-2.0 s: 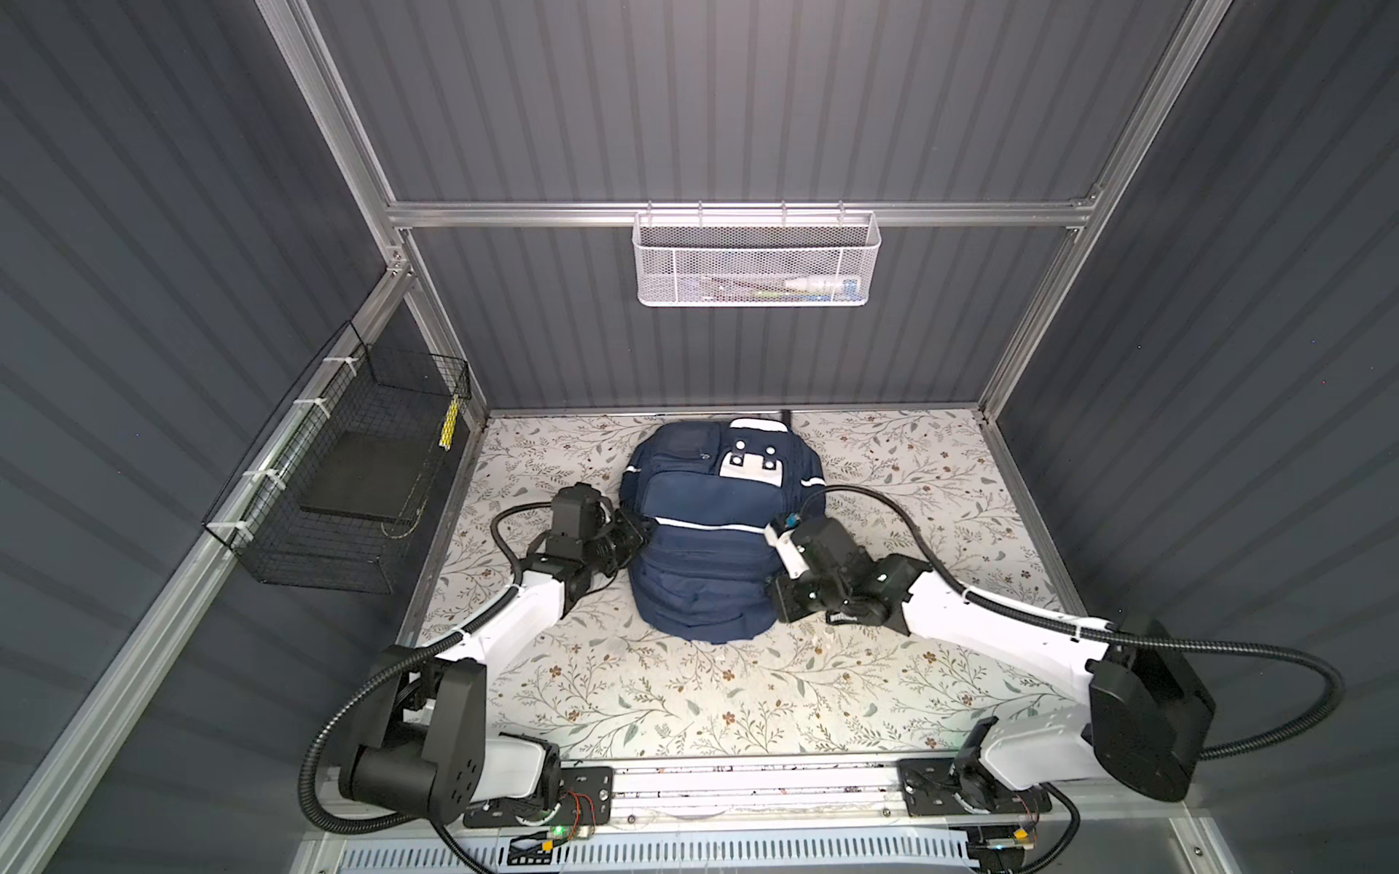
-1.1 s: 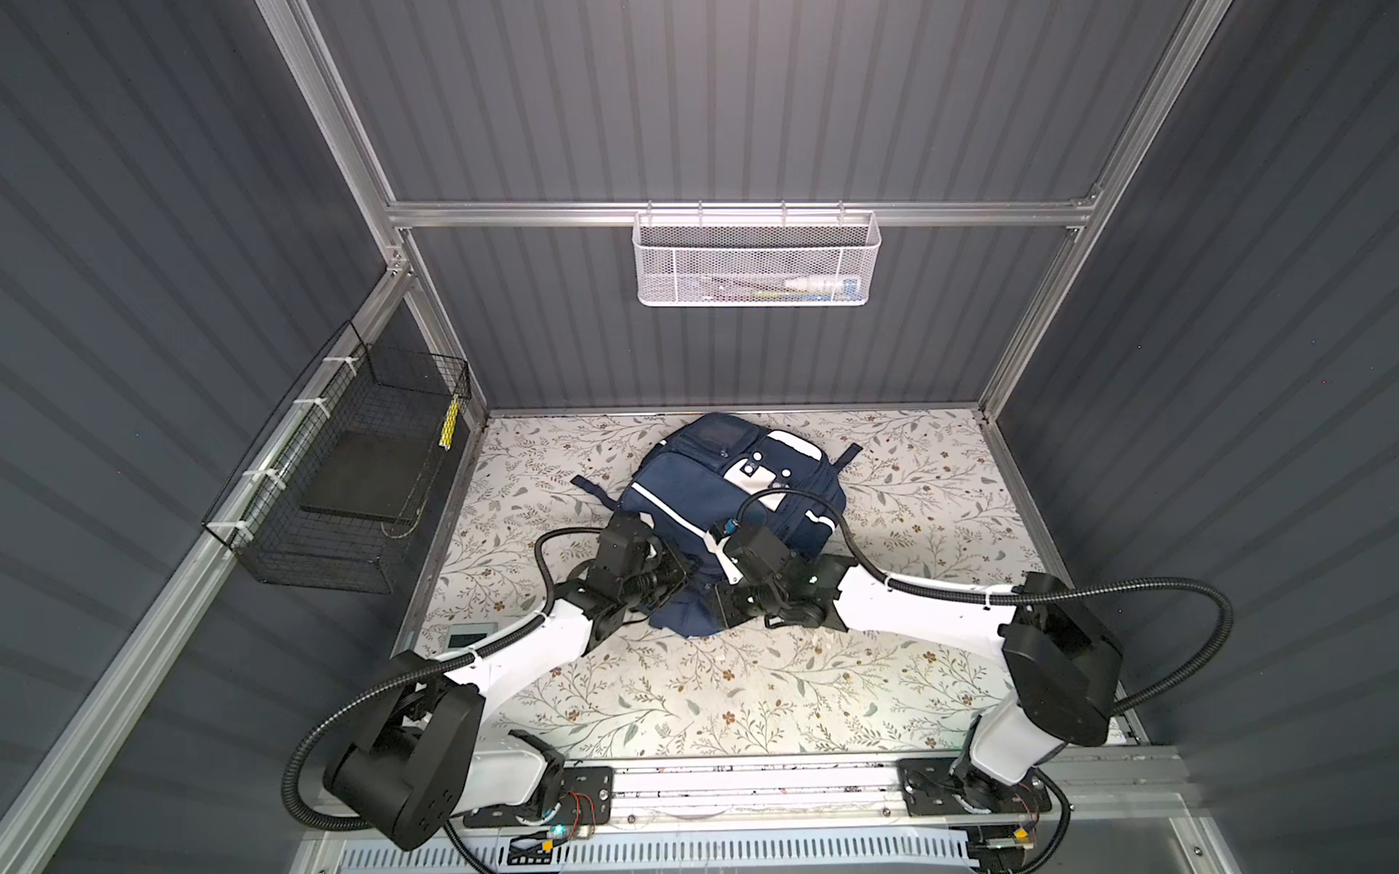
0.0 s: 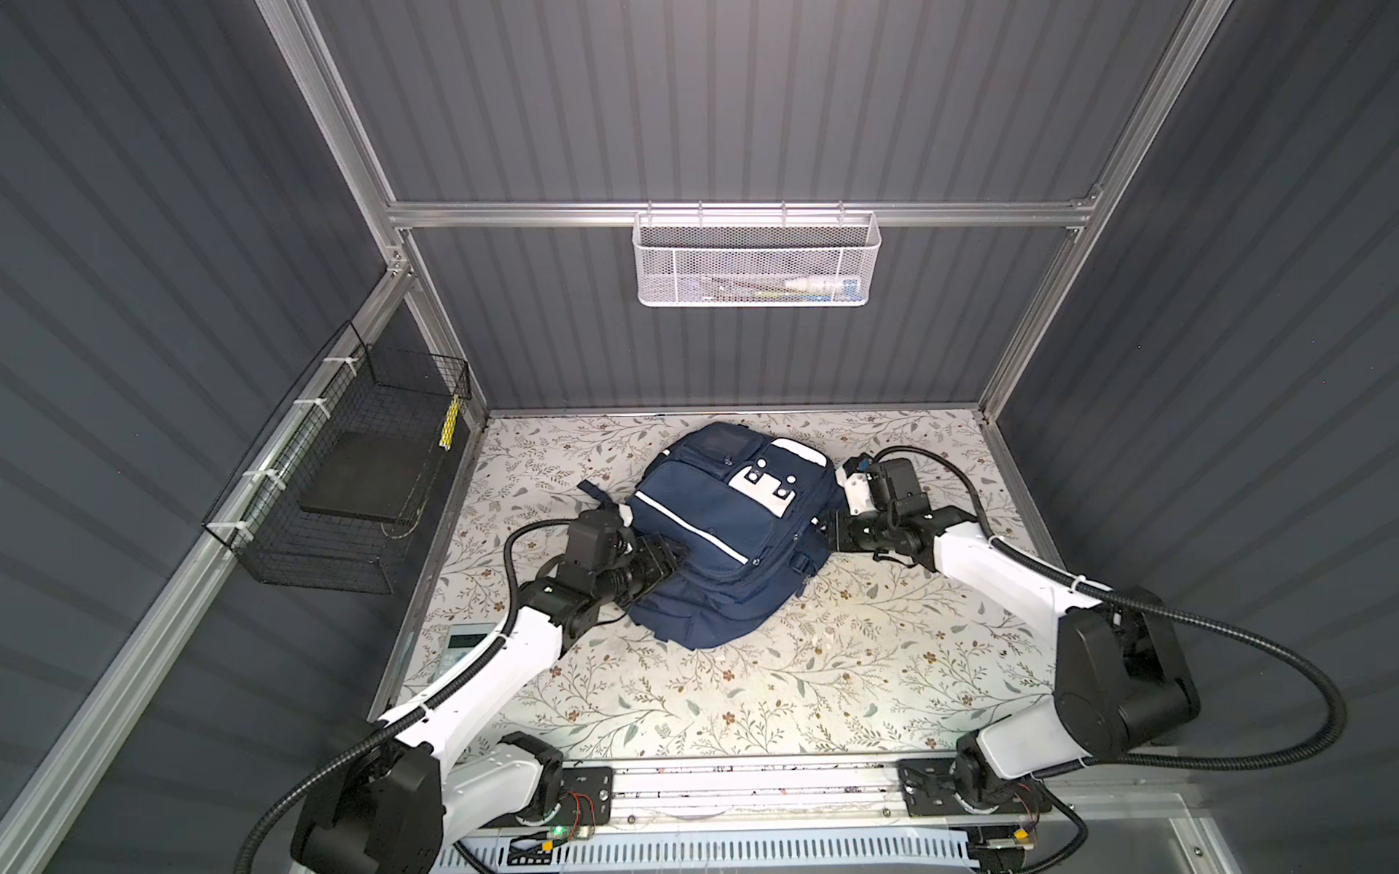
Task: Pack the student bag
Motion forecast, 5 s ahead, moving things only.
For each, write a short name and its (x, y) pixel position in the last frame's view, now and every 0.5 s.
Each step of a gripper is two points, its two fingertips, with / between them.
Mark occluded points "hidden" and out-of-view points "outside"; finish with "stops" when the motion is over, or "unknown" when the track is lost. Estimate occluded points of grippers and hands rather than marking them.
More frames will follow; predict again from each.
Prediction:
robot's left gripper: (665, 567)/(689, 548) (685, 554)/(726, 546) (670, 553)/(710, 546) (642, 556)/(677, 546) (650, 561)/(683, 549) (632, 526)/(647, 520) (640, 518)/(664, 514) (674, 566)/(713, 569) (690, 556)/(700, 556) (689, 548)/(689, 548) (685, 539)/(691, 540)
robot's right gripper: (814, 530)/(835, 530) (795, 524)/(819, 517) (776, 531)/(791, 500) (754, 551)/(752, 522) (774, 540)/(773, 506) (750, 550)/(749, 546) (715, 538)/(715, 538) stops

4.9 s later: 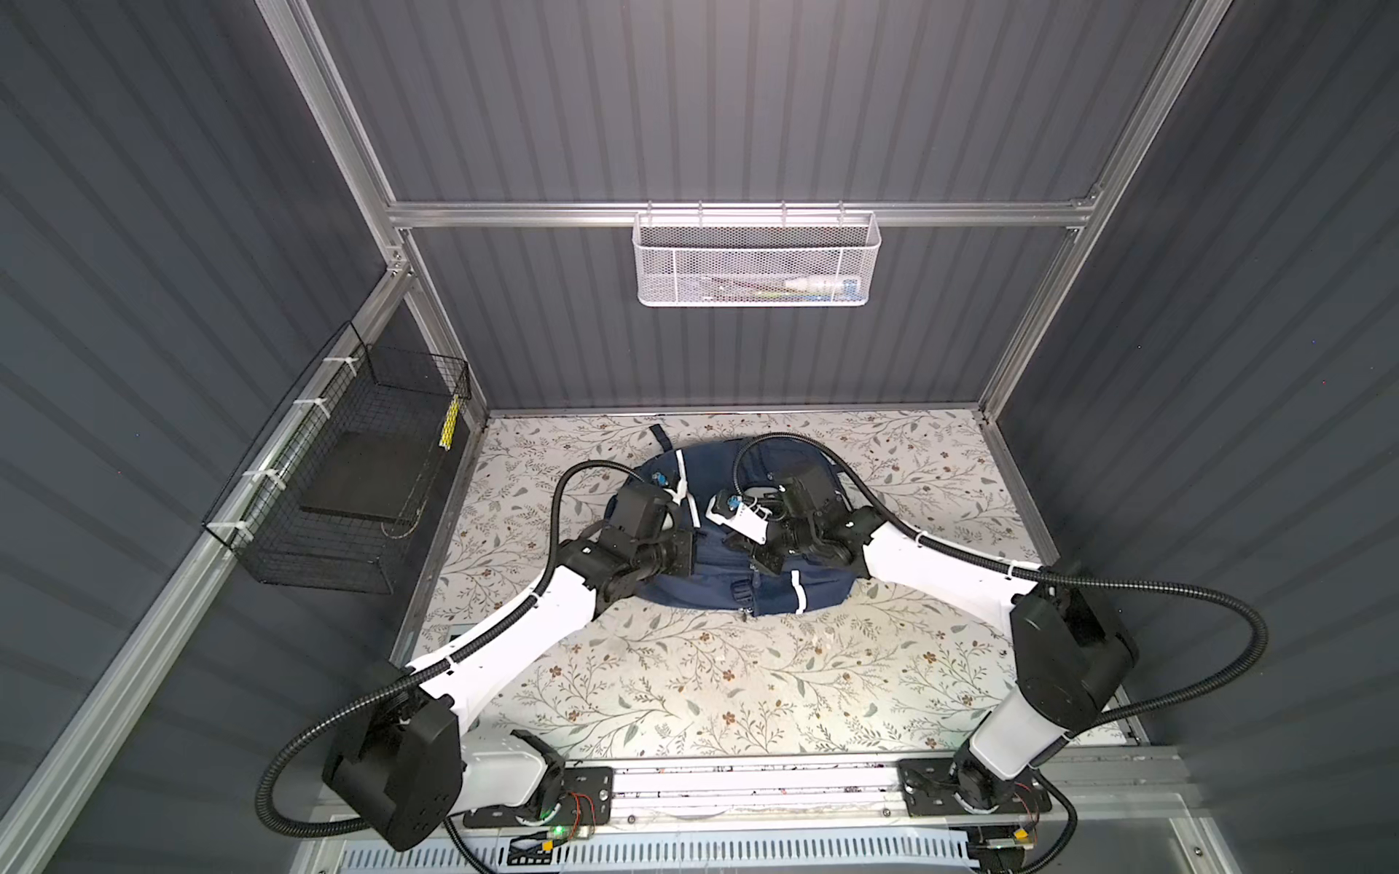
robot's left gripper: (687, 538)/(689, 538) (686, 549)/(709, 552) (683, 548)/(685, 548) (689, 551)/(698, 550) (687, 562)/(702, 562) (684, 564)/(686, 564) (651, 547)/(653, 547) (716, 589)/(718, 589) (710, 591)/(711, 591) (635, 540)/(637, 539) (676, 565)/(678, 565)
robot's right gripper: (725, 544)/(725, 543) (724, 550)/(724, 549) (720, 550)/(720, 549) (720, 556)/(720, 555) (718, 560)/(718, 559) (718, 562)/(719, 561) (720, 558)/(720, 557) (773, 564)/(785, 541) (728, 573)/(728, 570) (738, 583)/(739, 580) (756, 573)/(773, 543)

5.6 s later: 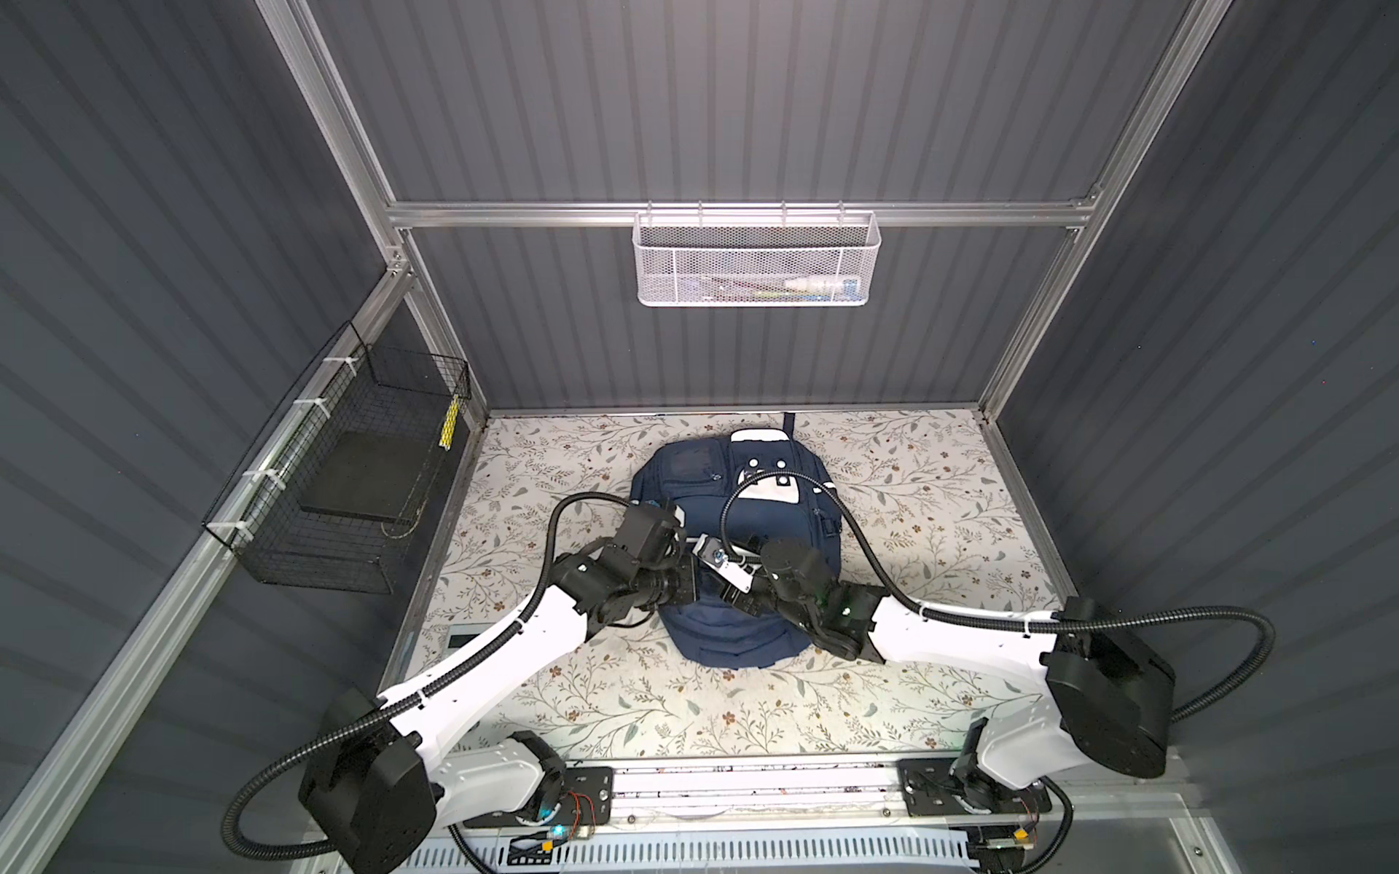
navy blue backpack: (737, 544) (744, 549) (761, 544) stops
robot's left gripper: (700, 579)/(701, 579) (669, 561)/(671, 561) (684, 537)/(690, 537) (607, 516)/(637, 509) (499, 613)/(552, 580) (453, 646)/(503, 603) (442, 661)/(487, 613) (453, 651)/(495, 603) (452, 655)/(489, 604) (464, 657)/(505, 610) (456, 667)/(497, 617)
robot's right gripper: (708, 573)/(724, 541) (722, 574)/(723, 572) (745, 559)/(746, 557) (741, 582)/(747, 560) (714, 580)/(733, 544) (708, 596)/(728, 554) (707, 600)/(727, 556) (704, 608)/(723, 565) (702, 610)/(721, 566) (699, 612)/(717, 567) (690, 613)/(708, 566)

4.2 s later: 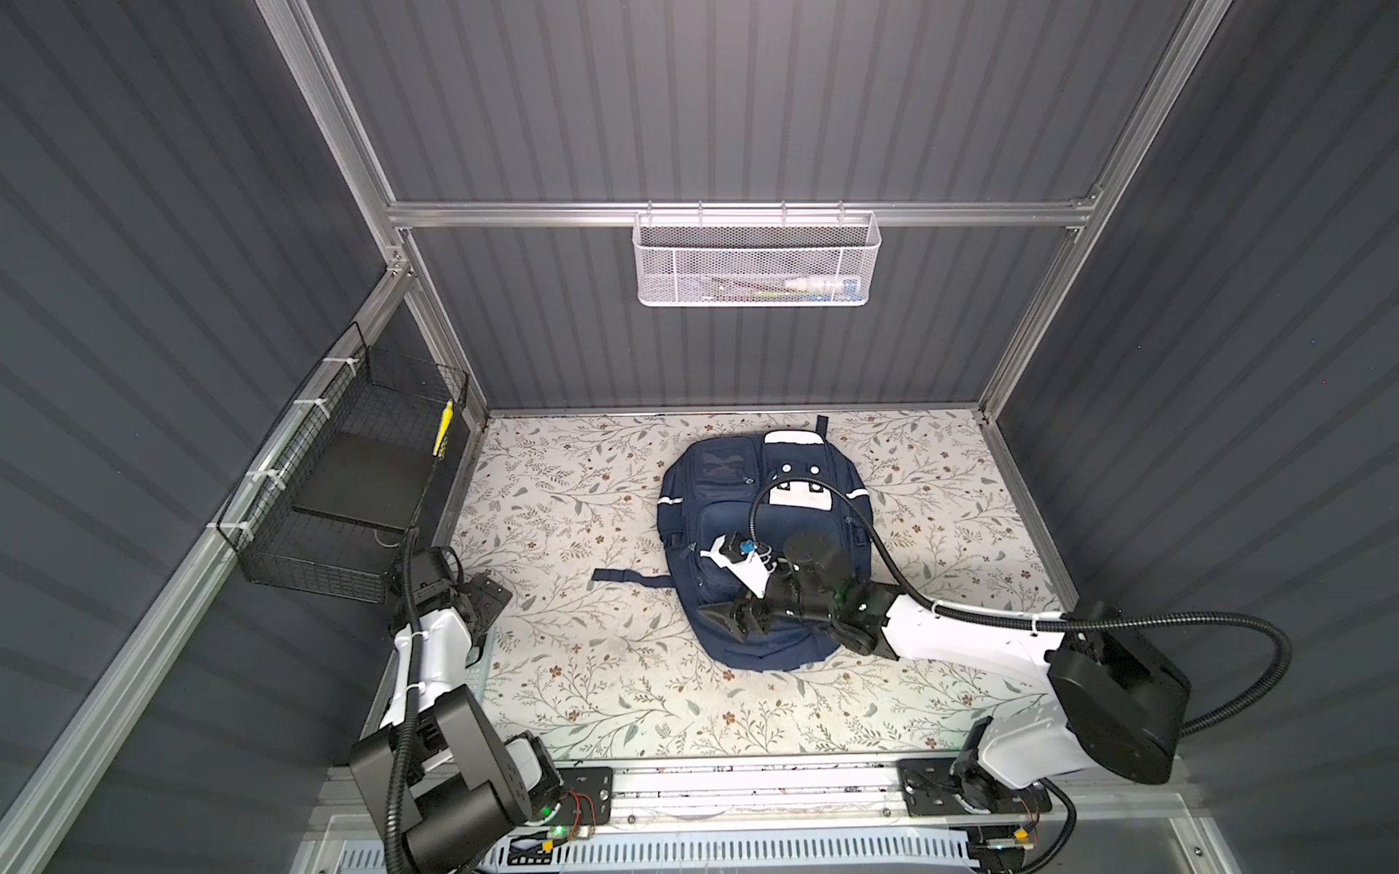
robot's left gripper: (453, 652)/(490, 602) (464, 663)/(506, 615) (457, 664)/(503, 617) (454, 639)/(516, 618) (432, 621)/(494, 637) (441, 638)/(498, 655) (432, 652)/(489, 673) (437, 637)/(492, 657) (453, 640)/(503, 659) (468, 637)/(499, 648) (505, 620)/(526, 628)
robot's right gripper: (700, 611)/(718, 566) (694, 609)/(712, 564) (690, 616)/(708, 569) (709, 622)/(725, 571) (712, 631)/(726, 579) (713, 635)/(726, 582) stops

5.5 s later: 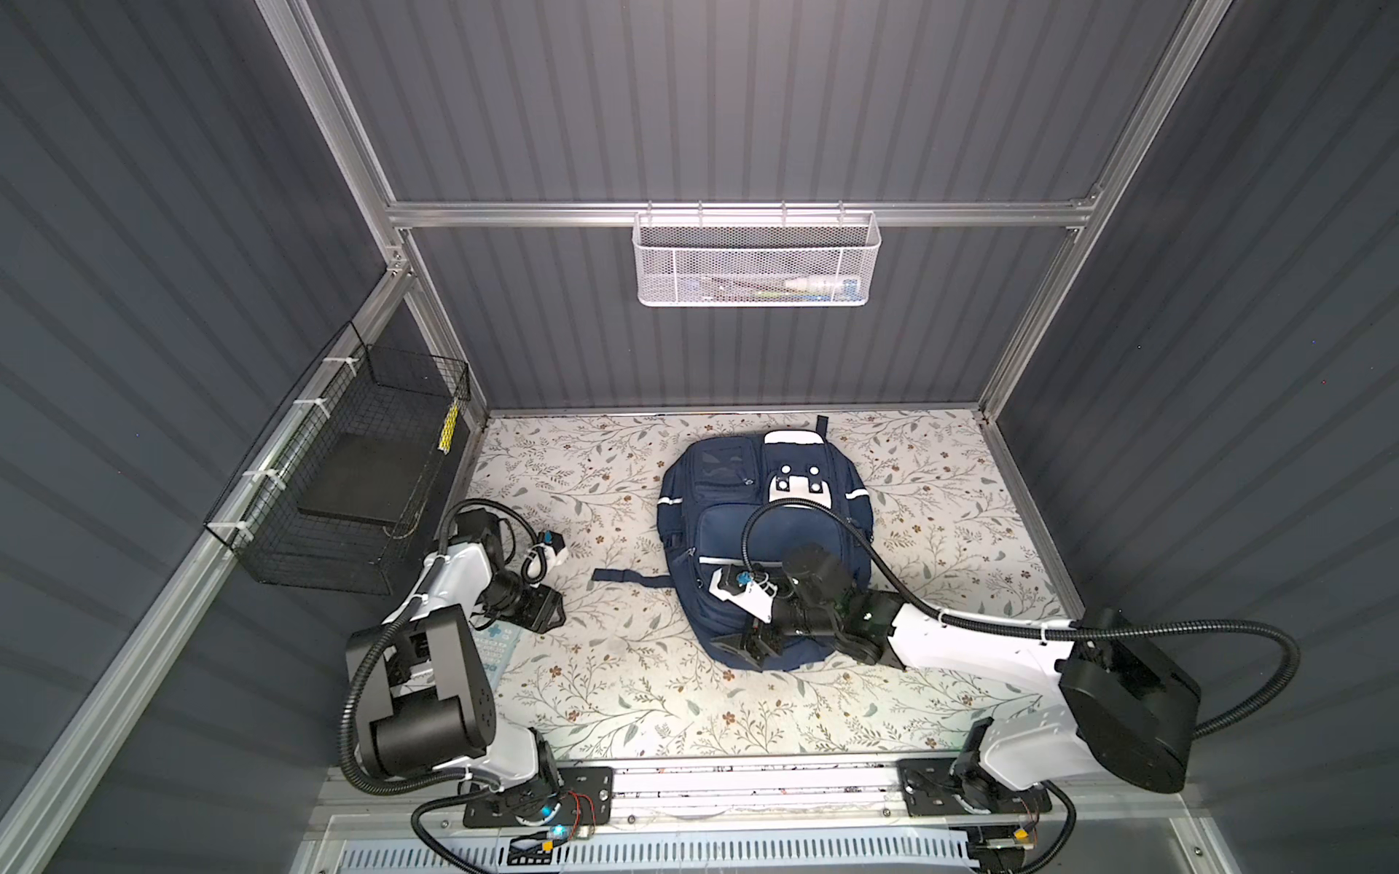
light blue calculator: (487, 651) (487, 652) (484, 655) (501, 647) (568, 618) (599, 610) (603, 605) (616, 612) (627, 614) stops
robot's left gripper: (540, 613)/(564, 622) (486, 591)/(535, 609) (470, 608)/(517, 629) (487, 620)/(524, 637) (575, 584)/(607, 605) (598, 560)/(643, 576) (563, 595)/(605, 574) (592, 610)/(615, 593) (598, 645)/(620, 625) (558, 578)/(581, 556) (546, 583)/(567, 556)
robot's right gripper: (713, 641)/(725, 590) (713, 641)/(726, 590) (714, 642)/(726, 590) (713, 642)/(726, 591) (711, 642)/(723, 590) (696, 620)/(720, 570) (641, 610)/(678, 578) (614, 628)/(655, 608) (623, 636)/(668, 621) (600, 619)/(649, 602) (600, 627)/(645, 599)

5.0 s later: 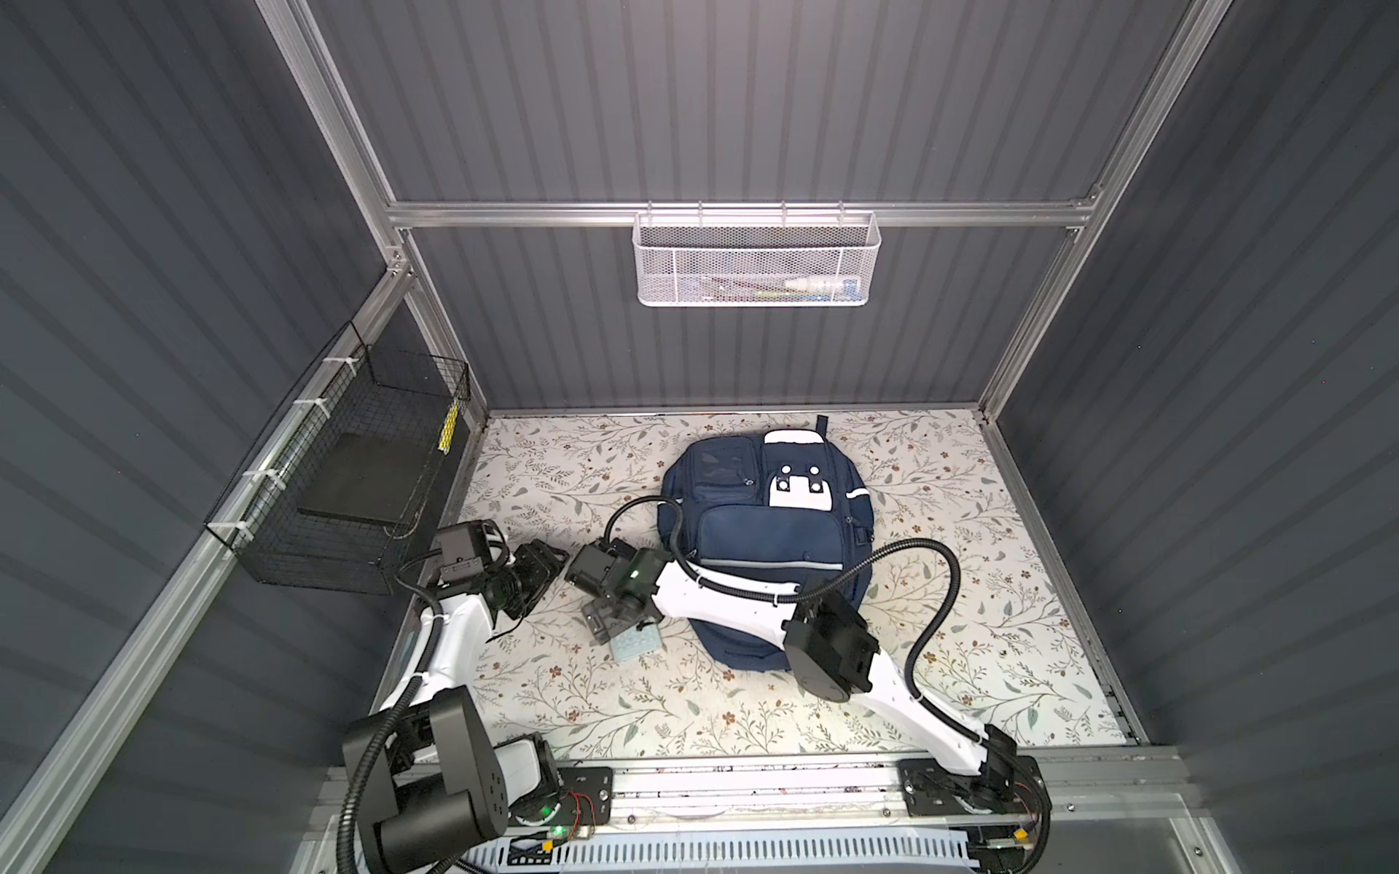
navy blue backpack: (765, 546) (765, 546) (765, 546) (765, 546) (765, 546) (765, 546) (783, 531) (790, 525) stops
light blue calculator: (630, 621) (643, 625) (673, 625) (772, 614) (829, 605) (876, 596) (883, 594) (866, 559) (852, 546) (842, 540) (835, 540)
robot's left gripper: (546, 582)/(567, 556) (546, 573)/(568, 548) (553, 567)/(577, 545) (624, 523)/(657, 521) (747, 536)/(767, 572) (765, 559)/(774, 600) (820, 532)/(821, 533) (843, 530)/(844, 530) (834, 506)/(835, 506) (840, 510)/(841, 510) (841, 516)/(842, 516)
robot's right gripper: (600, 627)/(645, 599) (616, 634)/(655, 606) (630, 627)/(669, 596) (729, 614)/(774, 592) (856, 586)/(906, 587) (861, 588)/(908, 592) (858, 589)/(903, 596) (847, 542)/(887, 558) (825, 513)/(866, 536) (841, 535)/(869, 550) (842, 548)/(846, 550)

